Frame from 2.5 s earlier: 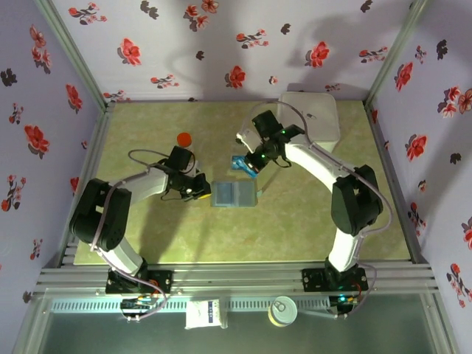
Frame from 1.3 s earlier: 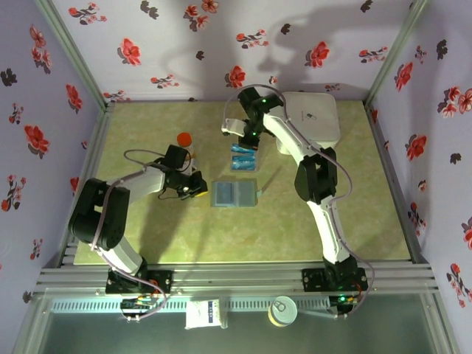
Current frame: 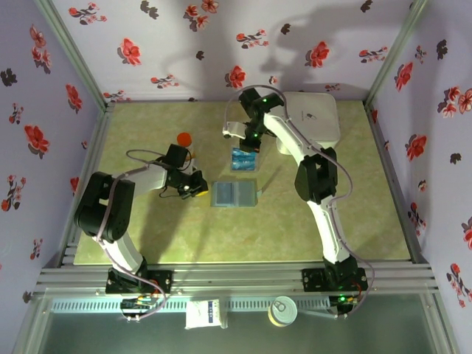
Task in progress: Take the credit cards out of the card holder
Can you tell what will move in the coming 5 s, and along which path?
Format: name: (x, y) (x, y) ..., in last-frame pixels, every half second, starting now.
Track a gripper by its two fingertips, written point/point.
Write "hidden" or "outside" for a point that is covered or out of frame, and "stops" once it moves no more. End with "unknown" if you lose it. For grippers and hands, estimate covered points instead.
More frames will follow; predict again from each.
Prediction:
robot's left gripper: (207, 191)/(207, 191) (207, 190)/(208, 190) (210, 191)/(210, 190) (212, 191)/(212, 191) (212, 191)/(212, 191) (217, 194)/(217, 194) (216, 196)/(216, 196) (215, 197)/(215, 197) (215, 198)/(215, 198) (215, 197)/(215, 197) (216, 190)/(217, 189)
robot's right gripper: (244, 151)/(244, 150) (244, 157)/(245, 152) (243, 152)/(246, 147) (238, 162)/(240, 162) (224, 173)/(226, 173) (221, 183)/(223, 183) (221, 187)/(226, 189) (225, 194)/(230, 196) (230, 193)/(235, 195) stops

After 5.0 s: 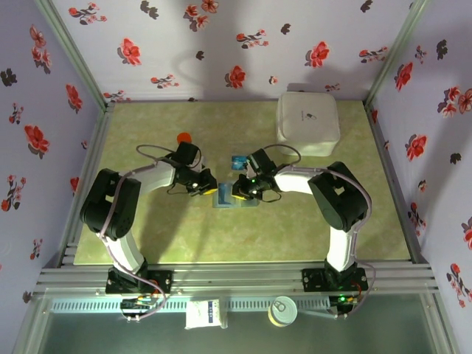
robot's left gripper: (216, 190)/(217, 189) (222, 190)/(227, 187) (226, 191)/(230, 189) (229, 189)/(232, 187) (236, 187)/(243, 183) (242, 189)/(250, 186) (236, 184)/(243, 181) (219, 187)/(224, 184) (219, 189)/(219, 189) (218, 192)/(218, 192) (218, 192)/(218, 192)
robot's right gripper: (233, 195)/(235, 196) (233, 195)/(234, 196) (232, 195)/(234, 196) (235, 188)/(238, 189) (249, 182)/(251, 184) (257, 177)/(261, 179) (251, 182)/(255, 184) (233, 184)/(236, 185) (227, 189)/(230, 190) (227, 190)/(231, 192) (229, 193)/(233, 195)

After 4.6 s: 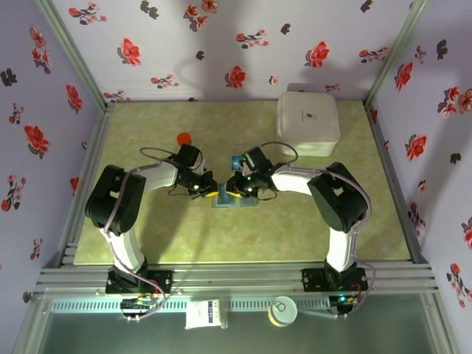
blue credit card: (225, 194) (226, 194) (227, 194) (229, 194) (229, 194) (229, 194) (229, 194) (229, 194) (229, 194) (232, 193) (238, 192)
robot's right gripper: (227, 191)/(231, 193) (229, 193)/(233, 194) (231, 193)/(235, 195) (231, 191)/(235, 193) (232, 191)/(236, 192) (232, 191)/(237, 193) (234, 193)/(239, 195) (233, 194)/(236, 195) (232, 191)/(235, 193) (235, 192)/(236, 192) (242, 190)/(242, 190)

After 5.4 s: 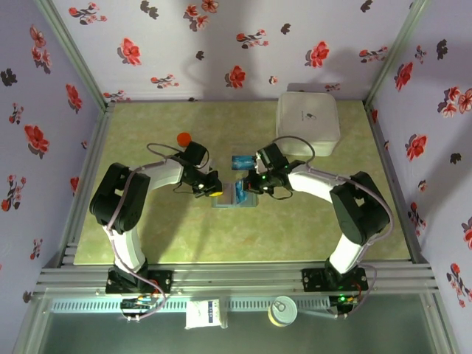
blue credit card: (242, 191) (245, 181) (248, 167) (247, 152) (246, 155) (244, 162) stops
robot's right gripper: (245, 188)/(245, 188) (247, 180)/(247, 180) (249, 168)/(249, 168) (248, 151)/(248, 151) (246, 153)/(246, 153) (245, 154)/(246, 152) (239, 161)/(241, 159) (227, 179)/(229, 178) (225, 184)/(228, 185) (224, 187)/(228, 188) (225, 190)/(229, 191)

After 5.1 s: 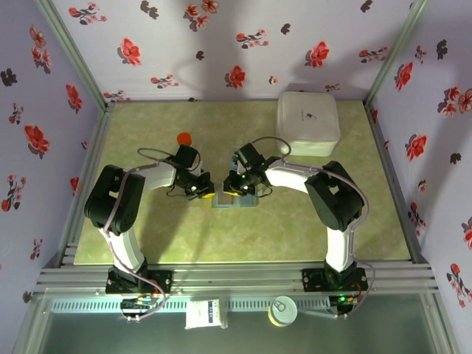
robot's left gripper: (214, 194)/(214, 194) (214, 194)/(214, 194) (214, 194)/(214, 194) (214, 194)/(214, 194) (214, 194)/(214, 194) (214, 194)/(214, 194) (214, 194)/(214, 194) (214, 189)/(214, 189) (219, 188)/(223, 186) (220, 192)/(225, 189) (223, 192)/(227, 189)

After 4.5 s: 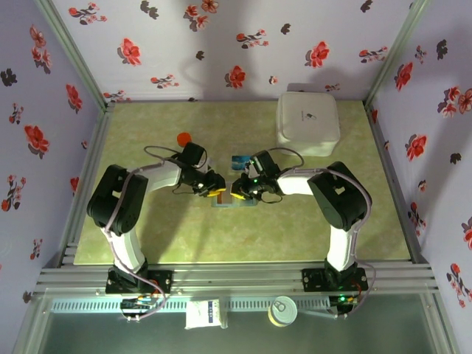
robot's left gripper: (220, 192)/(225, 189) (223, 192)/(227, 189) (222, 192)/(227, 189) (219, 191)/(226, 187) (221, 190)/(227, 187) (221, 191)/(227, 188) (222, 191)/(228, 188) (227, 187)/(231, 186) (231, 184)/(236, 182) (244, 186)/(251, 182) (241, 185)/(249, 181)
robot's right gripper: (232, 192)/(234, 194) (232, 193)/(234, 194) (233, 192)/(234, 193) (234, 192)/(234, 193) (234, 193)/(234, 193) (234, 193)/(234, 193) (235, 193)/(235, 193) (236, 193)/(236, 193) (245, 181)/(247, 182) (259, 179)/(261, 180) (255, 185)/(257, 186)

